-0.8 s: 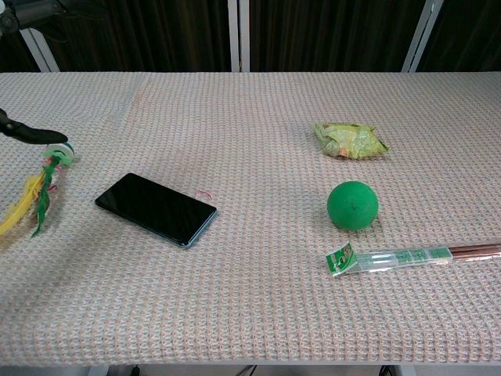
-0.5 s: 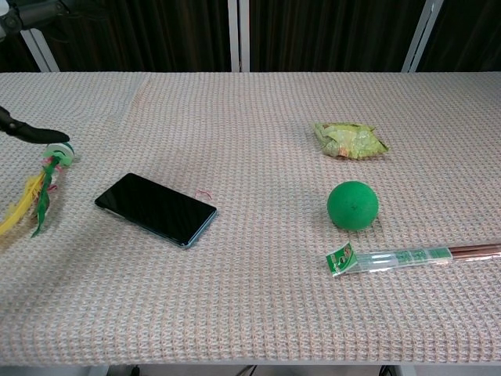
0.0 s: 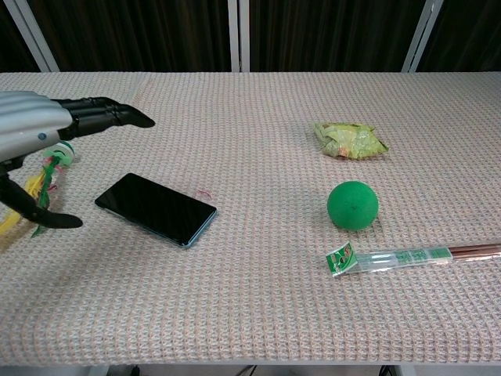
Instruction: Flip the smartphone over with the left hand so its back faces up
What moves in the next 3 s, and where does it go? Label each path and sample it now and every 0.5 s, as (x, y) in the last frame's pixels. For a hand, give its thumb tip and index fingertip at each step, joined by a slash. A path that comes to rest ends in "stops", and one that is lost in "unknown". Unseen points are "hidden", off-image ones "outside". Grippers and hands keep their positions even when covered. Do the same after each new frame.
teal smartphone with black screen: (156, 210) (156, 210) (155, 211) (154, 211) (156, 191) (177, 177) (191, 177)
silver and black robot hand: (81, 223)/(154, 124) (121, 234)/(186, 168) (137, 235)/(183, 193) (145, 232)/(179, 199) (153, 180)/(177, 173) (171, 168)/(204, 149) (143, 160)/(184, 89)

